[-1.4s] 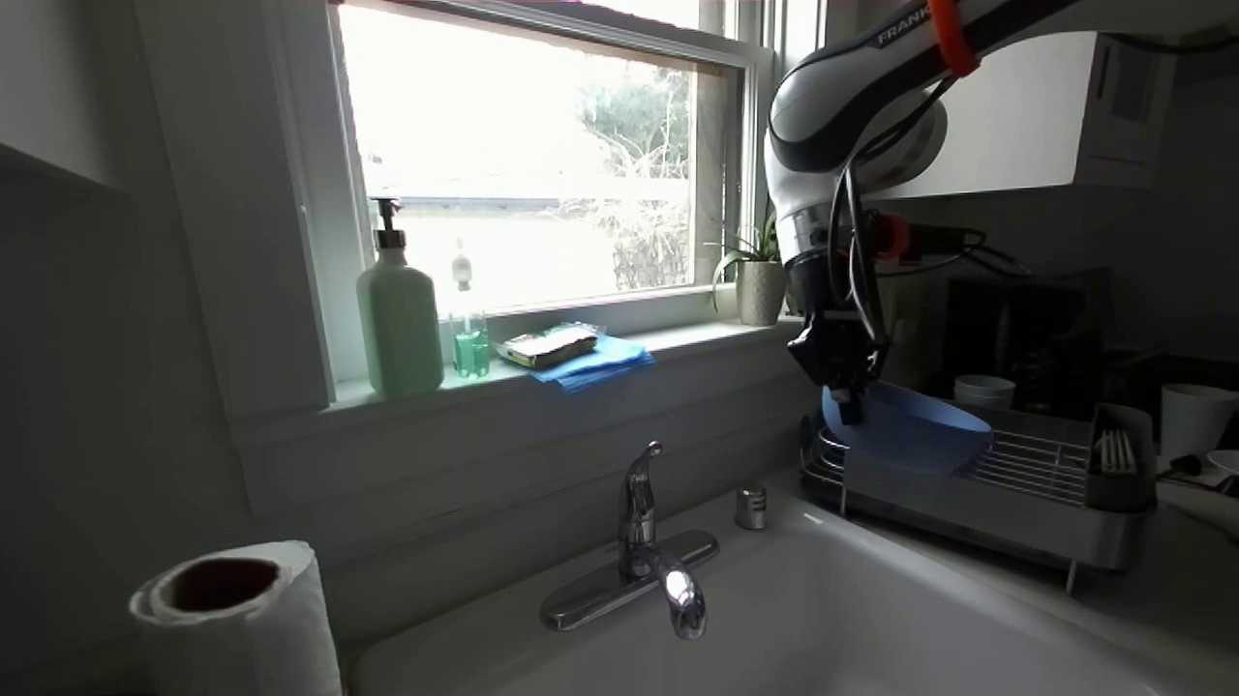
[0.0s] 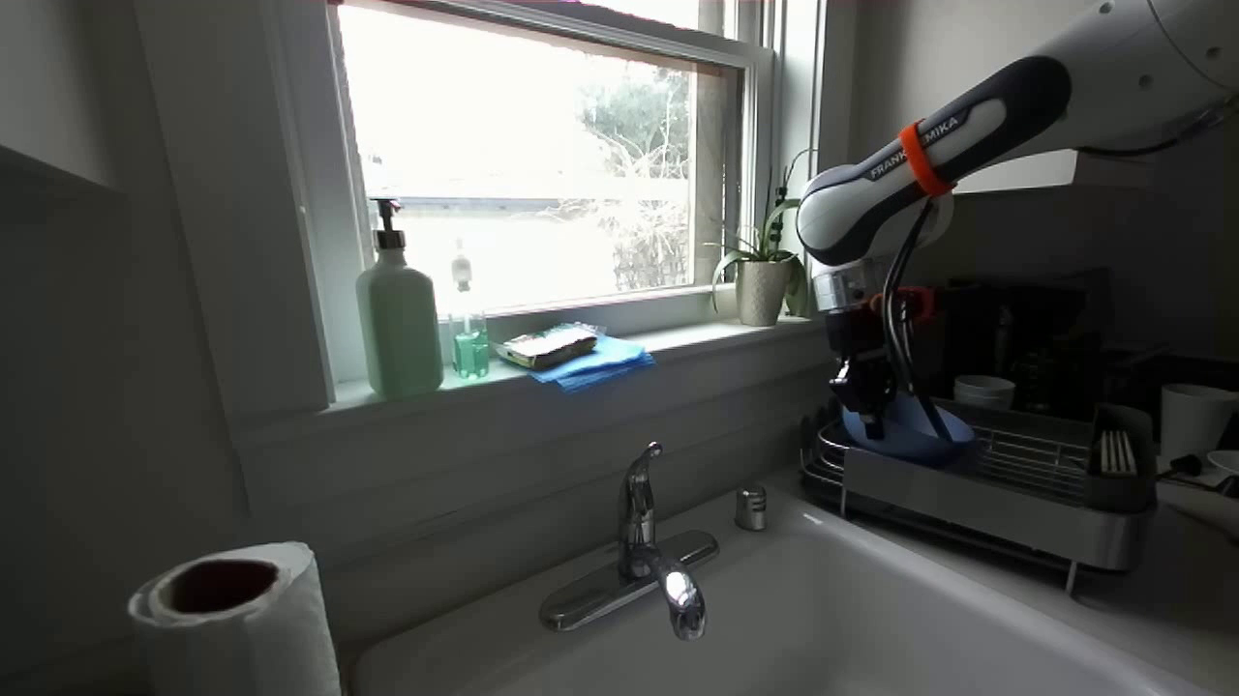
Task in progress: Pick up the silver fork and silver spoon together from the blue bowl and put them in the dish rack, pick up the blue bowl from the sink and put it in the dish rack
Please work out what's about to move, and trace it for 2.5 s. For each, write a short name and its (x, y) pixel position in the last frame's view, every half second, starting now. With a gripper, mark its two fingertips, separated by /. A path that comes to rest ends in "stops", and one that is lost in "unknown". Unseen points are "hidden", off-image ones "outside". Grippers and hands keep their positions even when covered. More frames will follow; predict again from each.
gripper: (882, 438)/(880, 439) (866, 439)/(864, 440) (855, 440)/(851, 442) (850, 421)/(829, 429) (872, 351)/(834, 365) (926, 300)/(886, 314)

